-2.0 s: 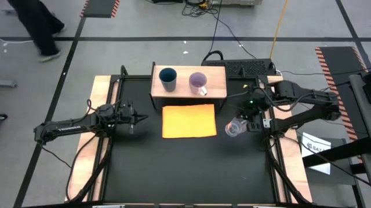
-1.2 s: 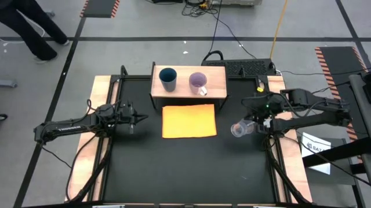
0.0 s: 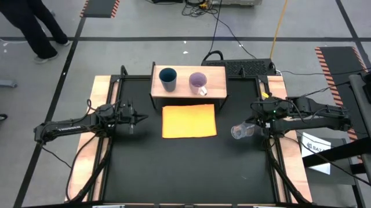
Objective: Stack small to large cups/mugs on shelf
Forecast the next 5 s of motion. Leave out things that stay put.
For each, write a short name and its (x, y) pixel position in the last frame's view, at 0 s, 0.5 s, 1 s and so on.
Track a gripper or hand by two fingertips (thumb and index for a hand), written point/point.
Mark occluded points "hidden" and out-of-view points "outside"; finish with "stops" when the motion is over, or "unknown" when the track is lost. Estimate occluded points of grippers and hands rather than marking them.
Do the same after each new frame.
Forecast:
clear plastic mug: (243, 131) (237, 129) (233, 115) (228, 102) (225, 88) (223, 78) (221, 74) (218, 75) (217, 78) (217, 82) (216, 84)
right gripper: (245, 121)/(246, 122) (240, 119)/(241, 121) (236, 107)/(237, 108) (232, 93)/(233, 95) (229, 80)/(230, 82) (227, 70)/(228, 72) (223, 65)/(225, 67) (219, 66)/(221, 67) (218, 68)/(220, 70) (218, 72)/(219, 73) (216, 74)/(217, 75)

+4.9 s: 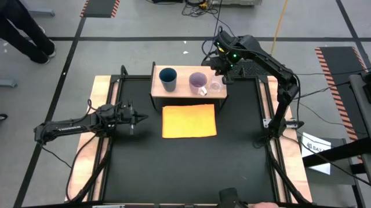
human hand: (250, 207)/(246, 205) (248, 207)/(244, 205) (243, 207)/(239, 205) (241, 207)/(237, 204) (242, 207)/(238, 203) (245, 207)/(241, 205) (244, 207)/(240, 205) (243, 207)/(239, 204) (241, 207)/(237, 204) stops

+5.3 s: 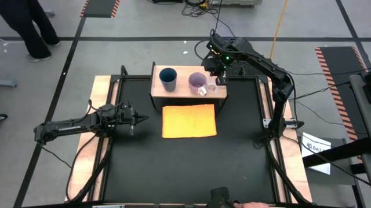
right gripper: (210, 75)/(212, 76) (210, 75)/(212, 76) (210, 75)/(213, 76) (210, 73)/(214, 77) (209, 72)/(215, 77) (209, 72)/(216, 77) (212, 72)/(217, 78) (221, 75)/(221, 79) (240, 84)/(242, 88) (243, 96)/(244, 98) (236, 99)/(236, 100)

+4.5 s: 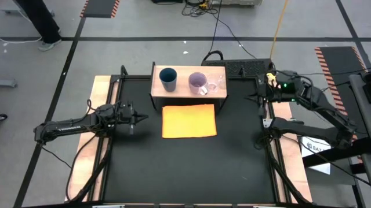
left gripper: (148, 116)/(148, 117) (148, 116)/(148, 117) (148, 116)/(148, 117) (148, 116)/(148, 117) (148, 116)/(148, 117) (148, 116)/(148, 117) (148, 117)/(148, 118) (147, 124)/(147, 125) (147, 128)/(147, 130) stops
right gripper: (243, 96)/(244, 98) (236, 99)/(236, 100) (231, 101)/(231, 102) (230, 103)/(230, 104) (230, 109)/(230, 109) (230, 116)/(230, 116) (231, 125)/(231, 126) (231, 133)/(231, 134) (230, 138)/(230, 139) (231, 140)/(232, 142) (238, 138)/(242, 145)

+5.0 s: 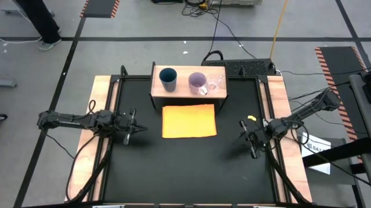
left gripper: (148, 128)/(148, 129) (148, 127)/(148, 127) (148, 126)/(148, 126) (148, 125)/(148, 126) (148, 125)/(148, 125) (145, 121)/(145, 122) (141, 126)/(141, 127) (139, 126)/(139, 127) (142, 127)/(142, 128) stops
right gripper: (238, 138)/(242, 145) (234, 129)/(235, 132) (231, 124)/(231, 125) (231, 124)/(231, 124) (230, 124)/(230, 125) (230, 127)/(230, 128) (232, 133)/(232, 134) stops

